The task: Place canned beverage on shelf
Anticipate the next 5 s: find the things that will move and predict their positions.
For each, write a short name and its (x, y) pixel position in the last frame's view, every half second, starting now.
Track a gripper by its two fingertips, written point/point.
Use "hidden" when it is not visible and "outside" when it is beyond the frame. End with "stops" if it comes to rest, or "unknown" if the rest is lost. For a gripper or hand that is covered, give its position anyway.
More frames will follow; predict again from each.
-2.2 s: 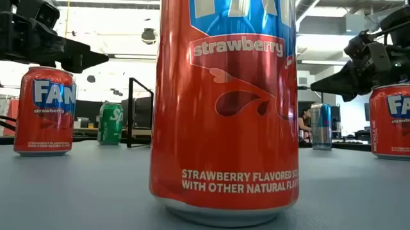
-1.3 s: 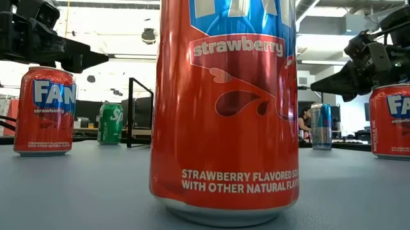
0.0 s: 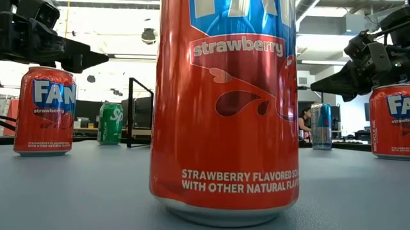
robot's left gripper: (107, 58)/(90, 51) (107, 58)/(90, 51) (107, 58)/(90, 51) (107, 58)/(90, 51) (107, 58)/(90, 51) (107, 57)/(90, 51) (107, 58)/(90, 51) (106, 61)/(90, 46) (106, 62)/(88, 45) (107, 50)/(89, 36) (113, 40)/(91, 25)
robot's right gripper: (308, 99)/(308, 99) (308, 99)/(308, 99) (308, 99)/(308, 99) (308, 99)/(308, 99) (308, 99)/(308, 99) (308, 99)/(308, 99) (308, 99)/(308, 99) (306, 91)/(306, 91) (304, 70)/(304, 70) (303, 47)/(303, 47) (287, 29)/(287, 29)

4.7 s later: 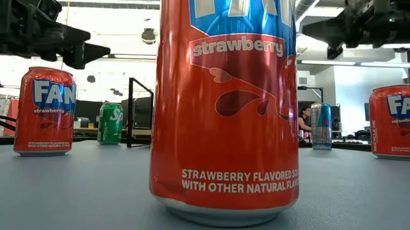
robot's left gripper: (109, 48)/(91, 35) (119, 42)/(98, 30) (145, 32)/(131, 23) (178, 51)/(171, 44) (210, 73)/(202, 66) (216, 82)/(211, 75) (209, 94)/(206, 84) (205, 99)/(197, 91) (214, 122)/(210, 116) (209, 121)/(210, 113) (209, 119)/(211, 116)
robot's right gripper: (297, 41)/(297, 41) (275, 28)/(275, 28) (245, 41)/(245, 41) (246, 49)/(246, 49) (253, 51)/(253, 51) (259, 47)/(259, 47) (259, 47)/(259, 47) (259, 49)/(259, 49) (260, 51)/(260, 51) stops

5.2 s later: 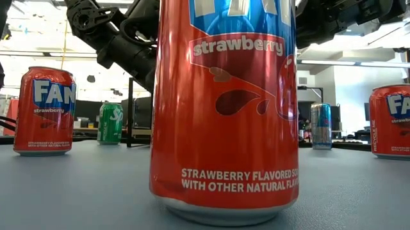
robot's left gripper: (207, 119)/(207, 117) (195, 115)/(177, 115) (193, 118)/(180, 114) (193, 120)/(179, 115) (184, 117)/(175, 114) (185, 115)/(184, 112) (183, 116)/(183, 114) (192, 82)/(192, 79) (185, 72)/(189, 68) (185, 94)/(190, 92) (175, 106)/(182, 105)
robot's right gripper: (261, 54)/(261, 54) (262, 57)/(262, 57) (262, 56)/(262, 56) (262, 57)/(262, 57) (263, 58)/(263, 58) (263, 58)/(263, 58) (263, 58)/(263, 58) (263, 58)/(263, 58) (260, 58)/(260, 58) (253, 64)/(253, 64) (253, 64)/(253, 64)

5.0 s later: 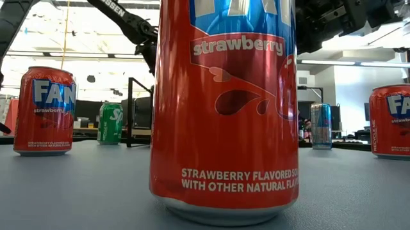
robot's left gripper: (175, 106)/(182, 105) (177, 112)/(185, 111) (178, 113)/(186, 112) (176, 108)/(185, 107) (180, 98)/(189, 98) (174, 101)/(180, 101) (175, 100)/(183, 100) (177, 105)/(187, 106) (176, 108)/(180, 109) (171, 110)/(172, 109) (169, 111)/(170, 111)

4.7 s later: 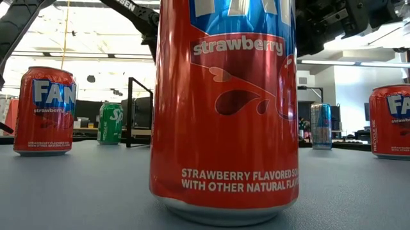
robot's left gripper: (171, 110)/(172, 109) (170, 108)/(172, 109) (176, 84)/(181, 85) (197, 84)/(202, 88) (190, 69)/(190, 69) (162, 35)/(162, 35) (135, 22)/(135, 22) (139, 20)/(139, 20) (139, 23)/(139, 23) stops
robot's right gripper: (255, 67)/(255, 67) (255, 67)/(255, 67) (255, 67)/(255, 67) (255, 67)/(255, 67) (246, 65)/(246, 65) (217, 54)/(217, 54) (200, 93)/(200, 93) (192, 95)/(192, 95) (191, 95)/(191, 95) (188, 104)/(188, 104) (184, 107)/(184, 107)

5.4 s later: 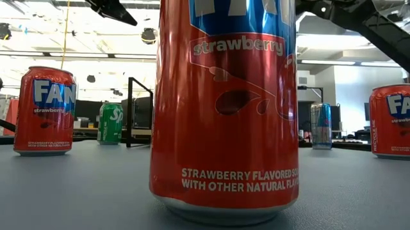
robot's left gripper: (138, 25)/(138, 25) (138, 25)/(138, 25) (138, 25)/(138, 25) (138, 25)/(138, 25) (138, 25)/(138, 25) (138, 26)/(138, 26) (137, 28)/(137, 28) (135, 24)/(135, 24) (115, 29)/(115, 29) (118, 38)/(118, 38) (119, 43)/(119, 43)
robot's right gripper: (177, 106)/(177, 106) (169, 102)/(169, 102) (164, 96)/(164, 96) (163, 93)/(163, 93) (160, 100)/(160, 100) (155, 89)/(155, 89) (197, 39)/(197, 39) (268, 8)/(268, 8) outside (264, 42)/(264, 42) (250, 52)/(243, 60)

